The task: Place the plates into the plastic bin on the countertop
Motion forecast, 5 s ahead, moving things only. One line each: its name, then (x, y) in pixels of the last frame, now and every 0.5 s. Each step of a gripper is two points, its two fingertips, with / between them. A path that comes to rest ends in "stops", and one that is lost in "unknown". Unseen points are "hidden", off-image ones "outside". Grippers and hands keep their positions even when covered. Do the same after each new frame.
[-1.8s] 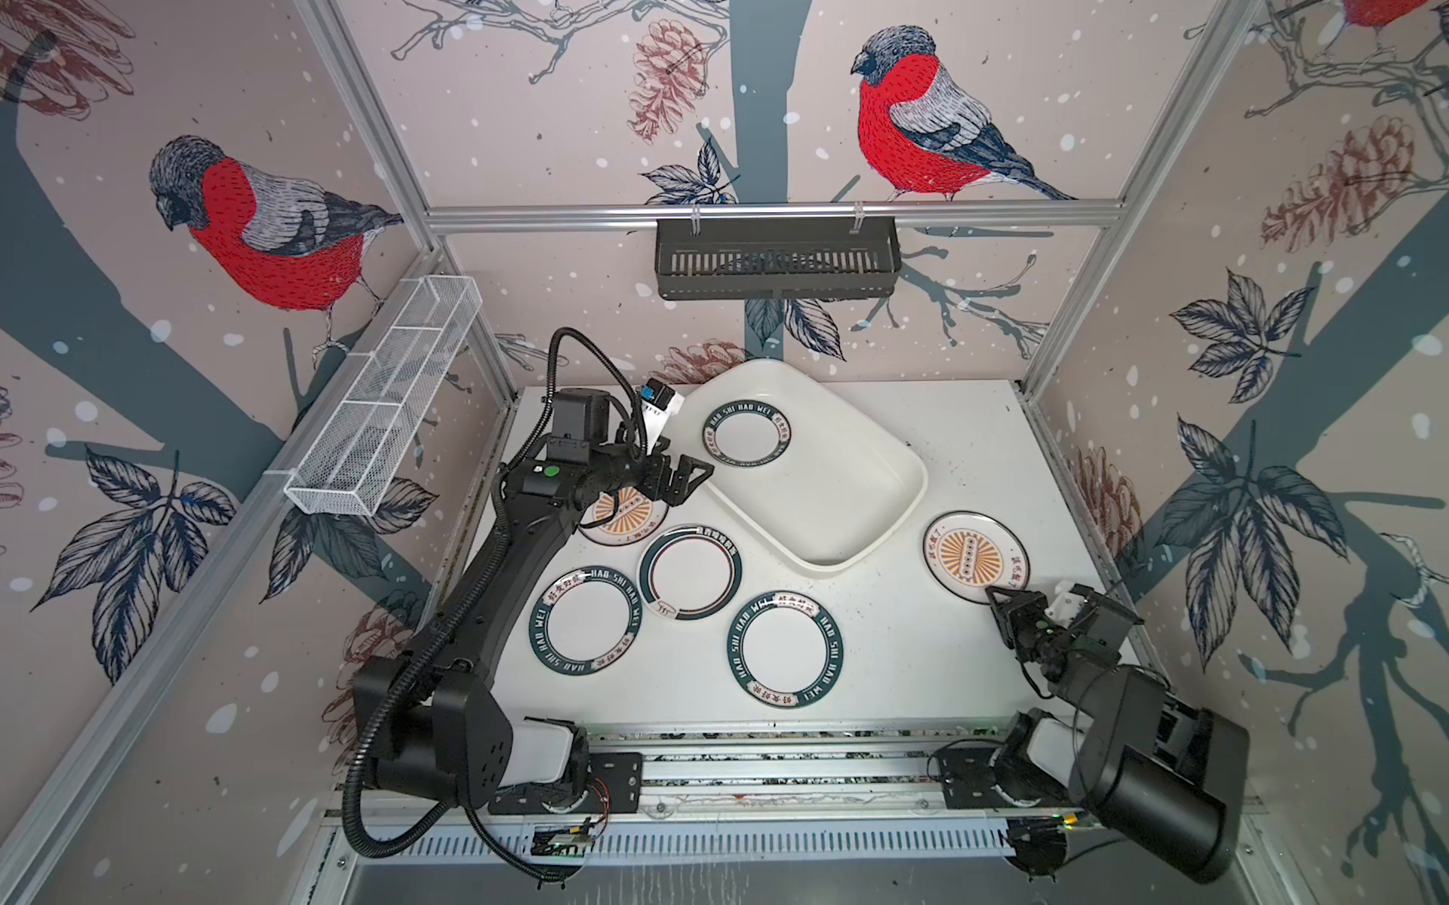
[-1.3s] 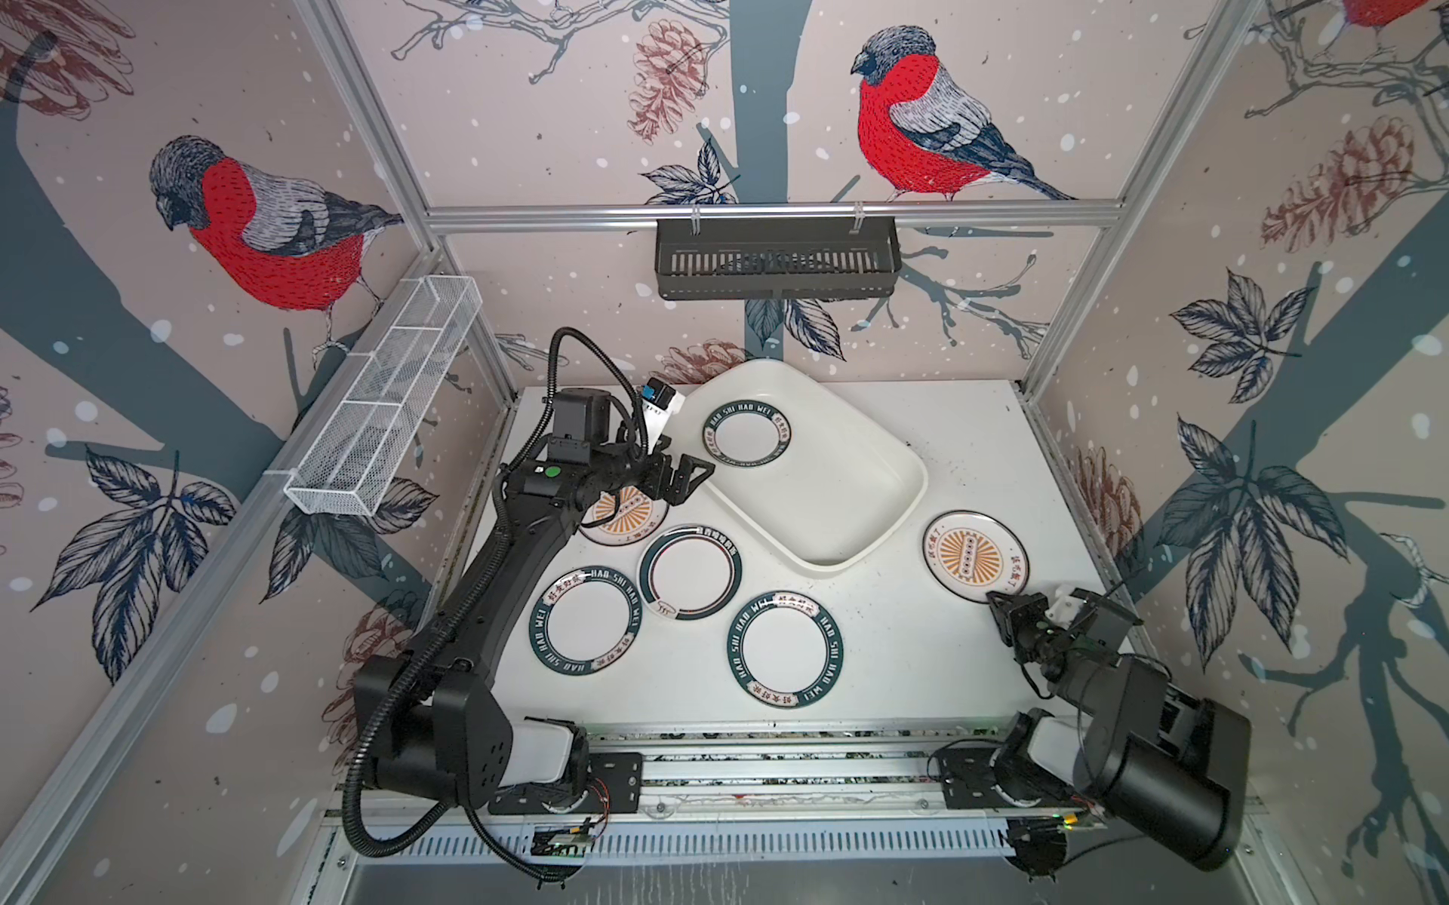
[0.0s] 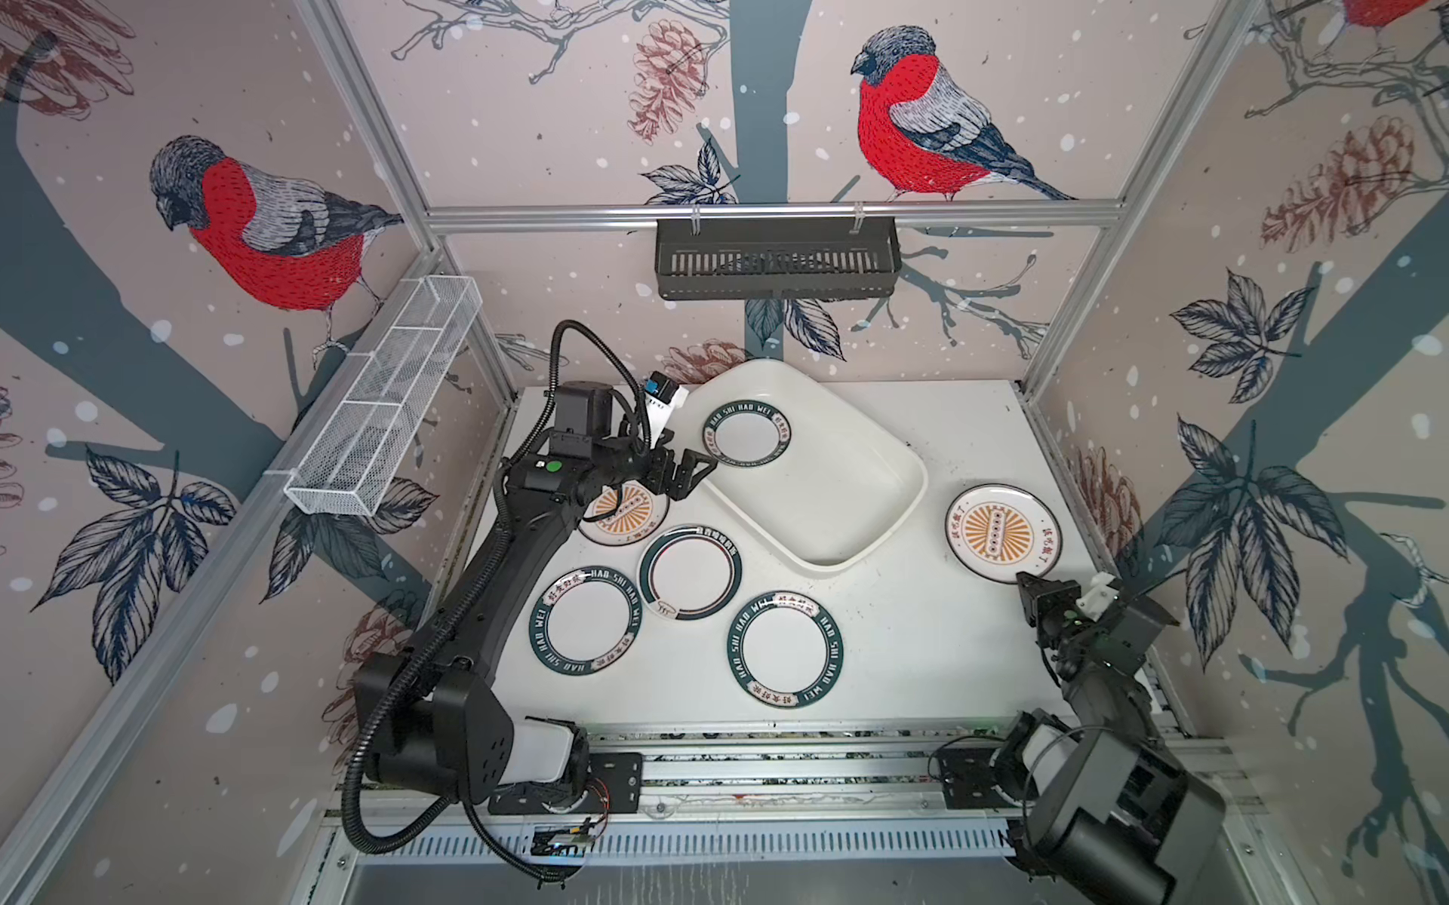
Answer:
orange sunburst plate: (1003, 534) (1017, 523) (1014, 493) (962, 452) (892, 437) (822, 421) (777, 416) (764, 419) (754, 421) stops
robot's right gripper: (1024, 574)/(1024, 575) (1038, 567)/(1038, 568) (1039, 537)/(1039, 538) (993, 491)/(993, 492) (920, 454)/(921, 455) (855, 442)/(855, 443) (810, 431)/(811, 432) (796, 429)/(797, 429) (783, 427)/(784, 429) stops

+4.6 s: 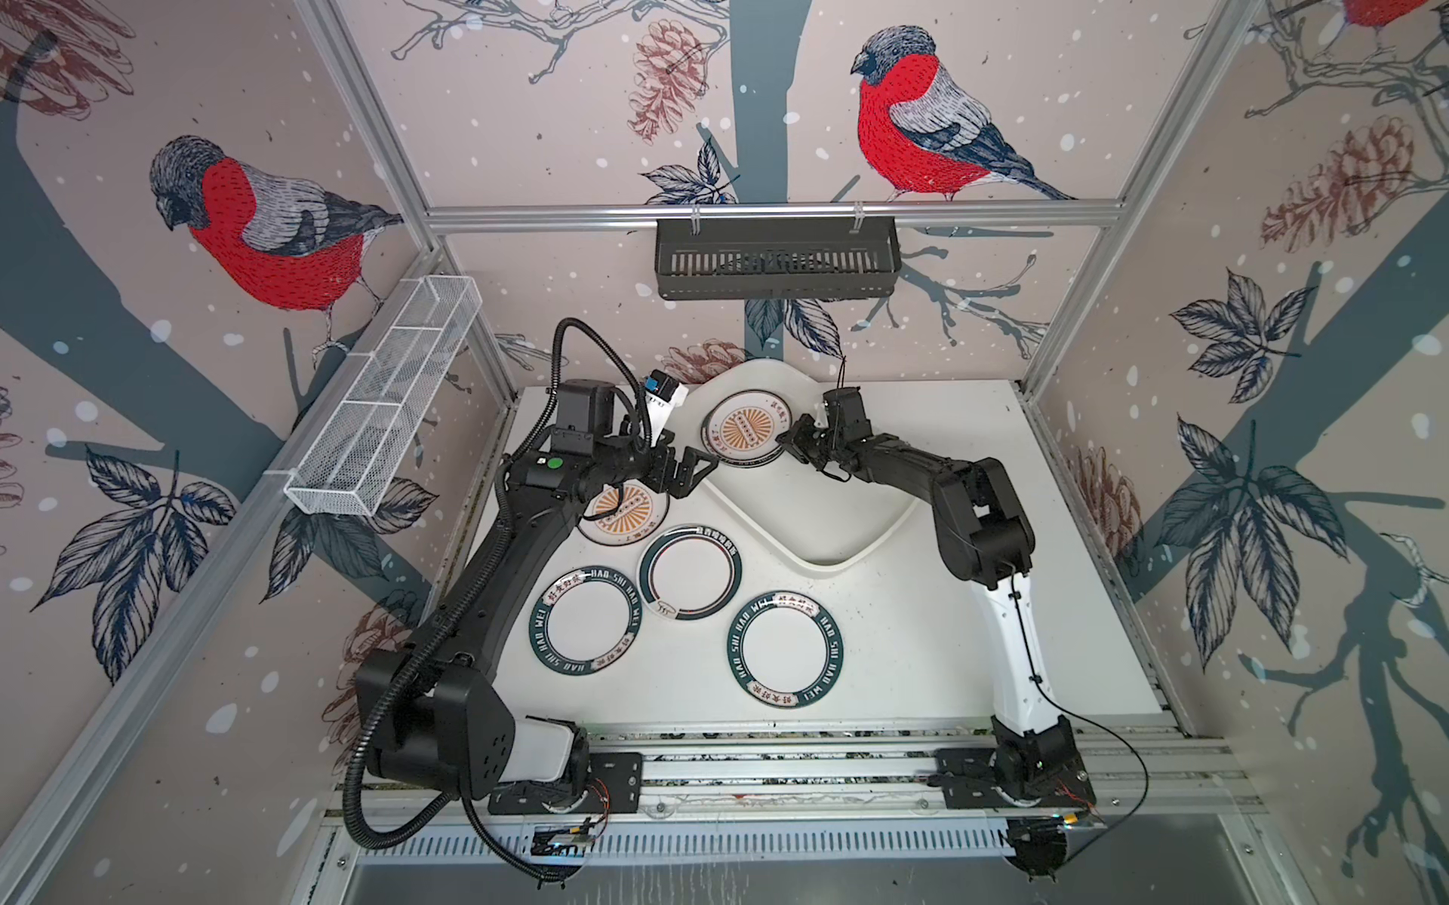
robot's right gripper: (778, 433)/(779, 435) (776, 432)/(778, 435) (776, 434)/(779, 438) (777, 434)/(781, 440) (776, 433)/(782, 441) (776, 433)/(784, 442) (780, 434)/(788, 443) (780, 432)/(787, 438) (781, 431)/(788, 438) (826, 442)/(838, 448) (866, 532)/(878, 536)

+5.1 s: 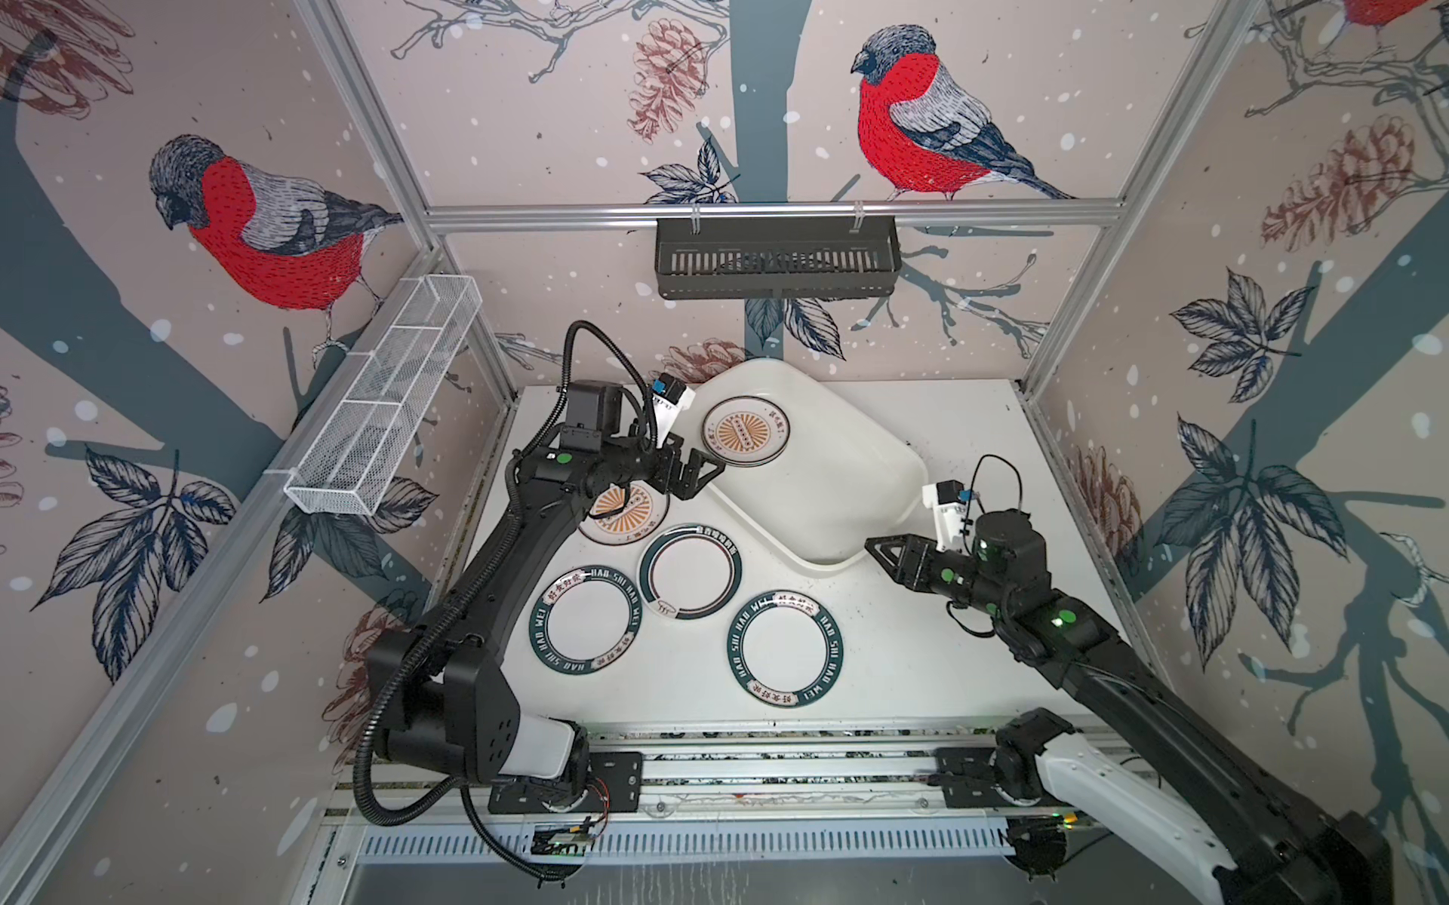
robot's left gripper: (683, 442)/(722, 466) (692, 446)/(729, 470) (699, 448)/(734, 475) (716, 462)/(745, 494) (721, 467)/(748, 500) (723, 469)/(751, 502) (725, 470)/(752, 504) (726, 470)/(753, 505) (726, 470)/(753, 504) (725, 470)/(753, 504) (706, 440)/(743, 474)
robot's right gripper: (866, 543)/(878, 546) (860, 600)/(871, 604) (842, 641)/(855, 645) (836, 650)/(849, 656) (826, 653)/(838, 659) (819, 649)/(827, 654) (822, 650)/(826, 653) (824, 650)/(824, 651) (827, 651)/(828, 652) (826, 649)/(827, 650) (820, 640)/(820, 641)

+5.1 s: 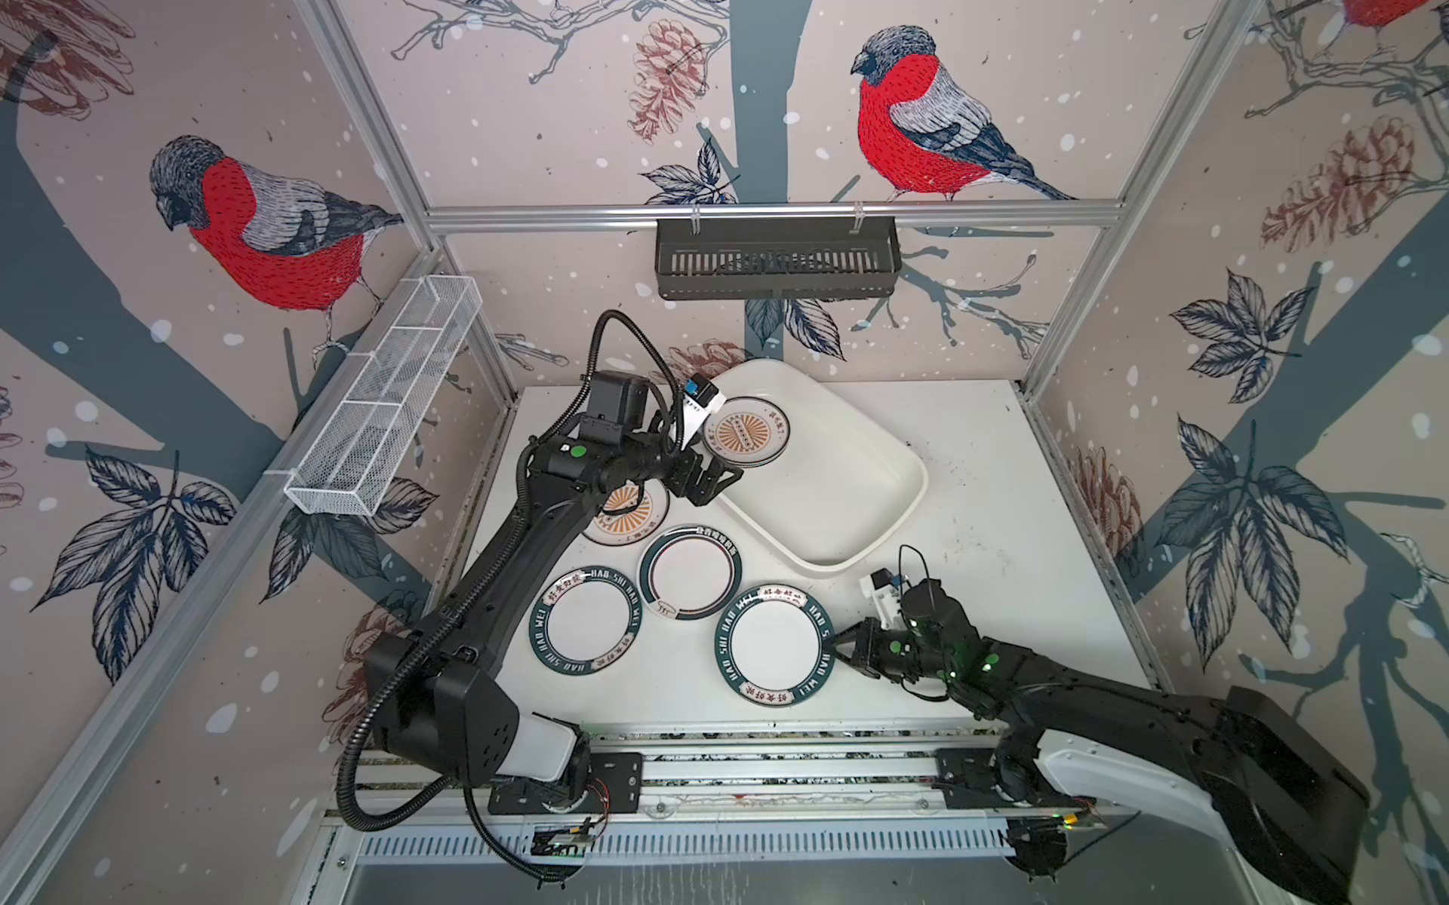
green-rimmed white plate: (774, 645) (758, 638) (747, 604) (786, 520) (815, 490) (821, 490) stops
robot's left gripper: (702, 438)/(740, 473) (671, 423)/(719, 451) (617, 402)/(672, 421) (628, 410)/(680, 431) (641, 411)/(690, 435) (650, 414)/(696, 440) (650, 414)/(696, 441) (653, 417)/(698, 443) (654, 418)/(699, 444) (651, 423)/(697, 446) (637, 467)/(683, 477)
robot's right gripper: (818, 640)/(819, 641) (802, 629)/(803, 630) (788, 596)/(788, 597) (835, 510)/(836, 510) (861, 477)/(861, 478) (862, 480)/(863, 480) (861, 485)/(863, 486) (866, 486)/(870, 488) (866, 483)/(870, 484) (873, 457)/(882, 460) (900, 457)/(915, 461)

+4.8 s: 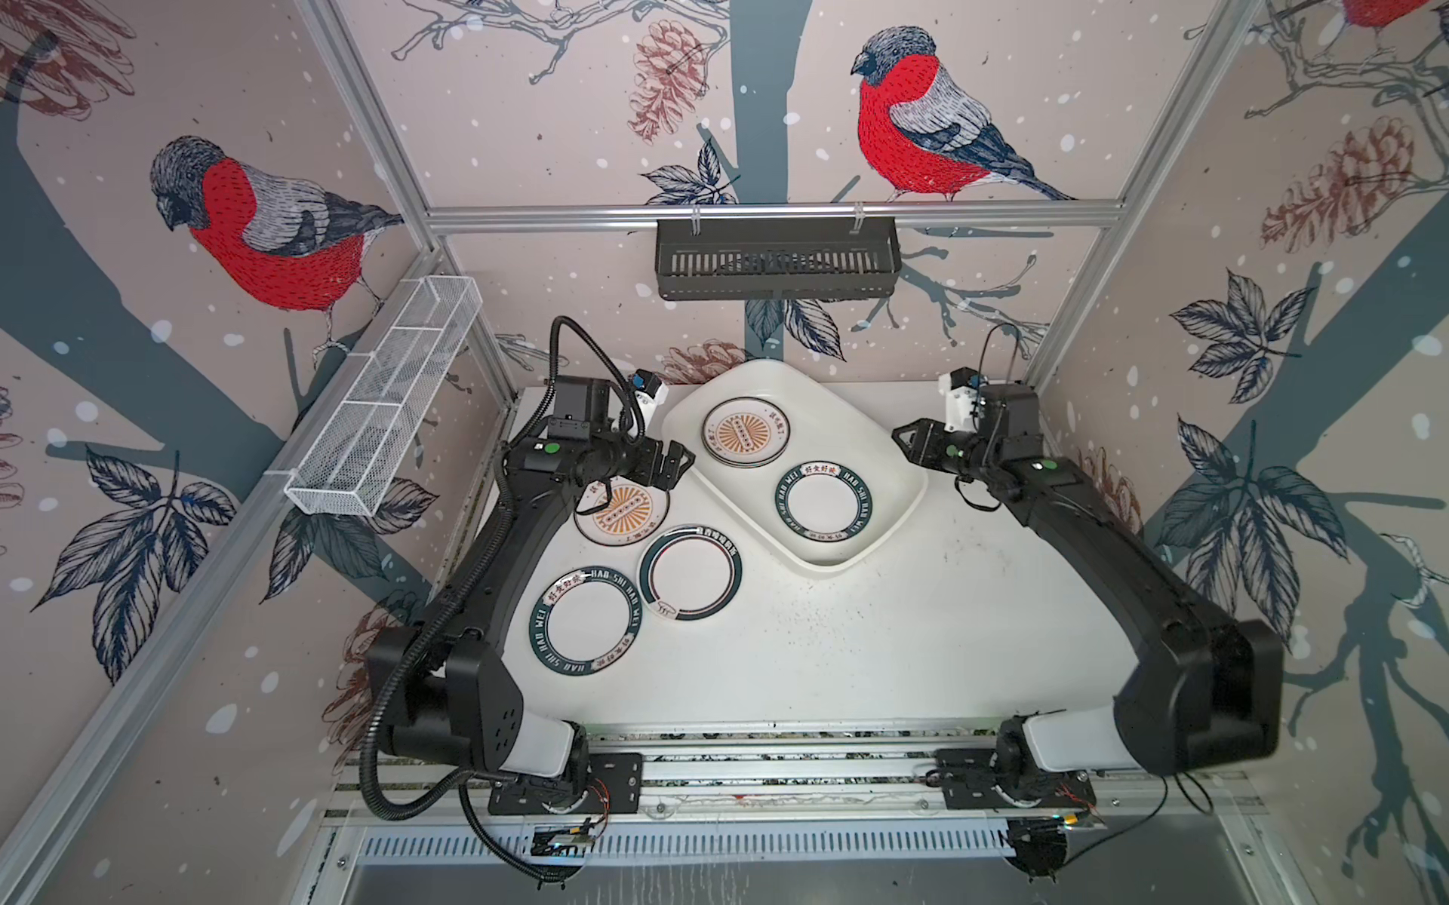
orange sunburst plate: (620, 505) (620, 505) (620, 505) (621, 505) (623, 504) (630, 502) (635, 500) (636, 498) (629, 491) (625, 475) (629, 468)
robot's left gripper: (645, 440)/(691, 458) (592, 493)/(634, 478) (573, 513)/(610, 493) (568, 522)/(595, 504) (579, 523)/(596, 510) (588, 516)/(599, 507) (596, 513)/(600, 508) (599, 508)/(600, 506) (588, 500)/(589, 498) (581, 485)/(582, 483) (583, 480)/(584, 478)
robot's right gripper: (894, 432)/(909, 437) (893, 498)/(905, 499) (890, 507)/(900, 509) (886, 504)/(895, 506) (885, 502)/(893, 504) (881, 498)/(888, 501) (878, 497)/(884, 500) (877, 497)/(883, 500) (874, 492)/(881, 495) (869, 491)/(879, 496) (863, 483)/(873, 487)

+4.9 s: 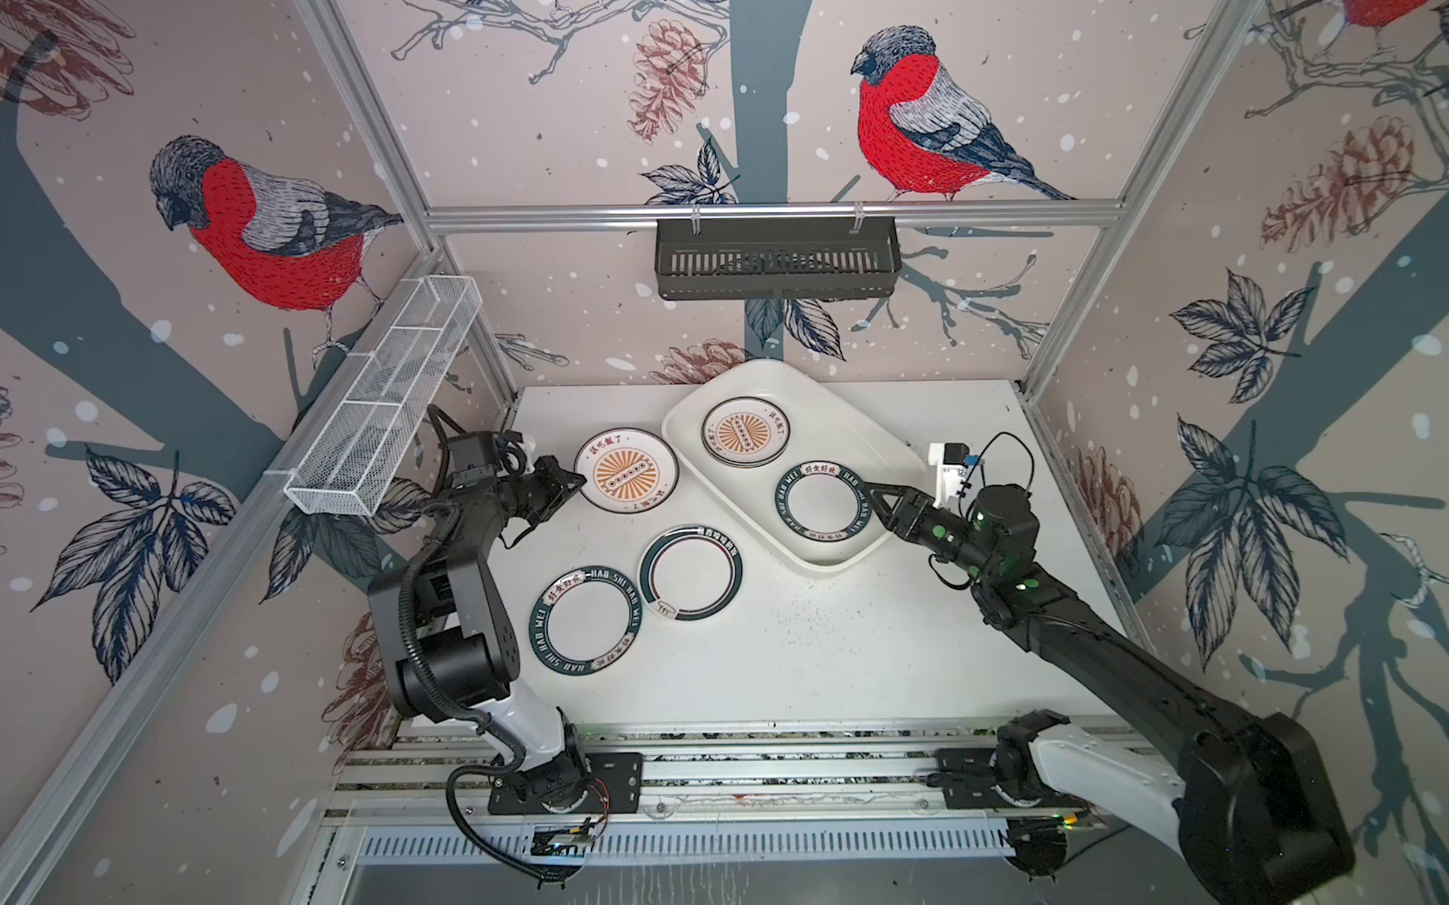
orange sunburst plate: (627, 471) (638, 457) (670, 446) (702, 450) (711, 454) (719, 457) (755, 445) (803, 450) (824, 465) (830, 472) (832, 477)
robot's left gripper: (582, 481)/(583, 479) (592, 468)/(593, 467) (620, 451)/(622, 449) (652, 446)/(653, 445) (666, 448)/(667, 447) (672, 453)/(673, 453) (662, 452)/(678, 446) stops
robot's right gripper: (865, 487)/(874, 491) (848, 474)/(858, 477) (797, 466)/(808, 467) (764, 457)/(776, 458) (760, 456)/(768, 456) (765, 453)/(765, 454) (788, 451)/(788, 451) (847, 441)/(848, 441) (861, 456)/(862, 457) (865, 462)/(866, 463) (870, 465)/(871, 465)

